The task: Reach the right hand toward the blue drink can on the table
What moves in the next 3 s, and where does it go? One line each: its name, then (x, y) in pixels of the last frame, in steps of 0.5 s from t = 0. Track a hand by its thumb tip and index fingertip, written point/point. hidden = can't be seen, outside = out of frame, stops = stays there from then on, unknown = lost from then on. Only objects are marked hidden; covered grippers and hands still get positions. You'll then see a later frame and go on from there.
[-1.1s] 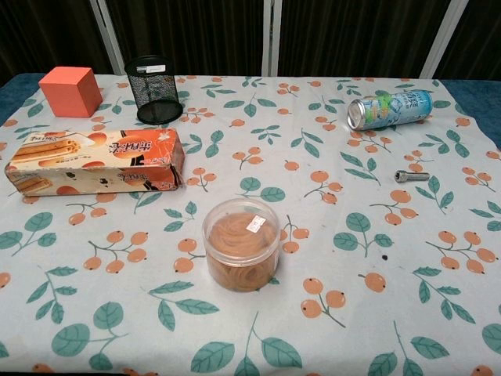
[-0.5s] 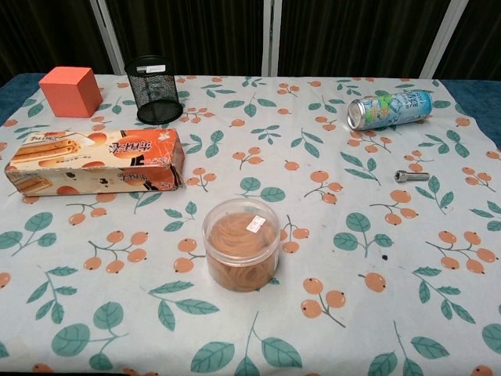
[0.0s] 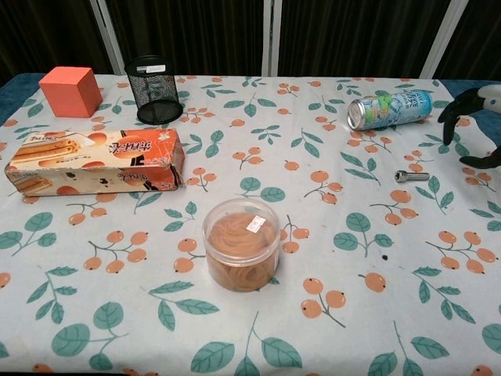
silver metal bolt: (412, 176) (412, 176) (412, 176) (417, 172) (419, 161) (409, 161) (408, 162)
right robot hand: (460, 160)/(447, 144) (430, 176)/(423, 165) (424, 178)/(418, 169) (427, 172)/(421, 164) (428, 155)/(420, 150) (416, 155)/(407, 152) (414, 158)/(402, 154)

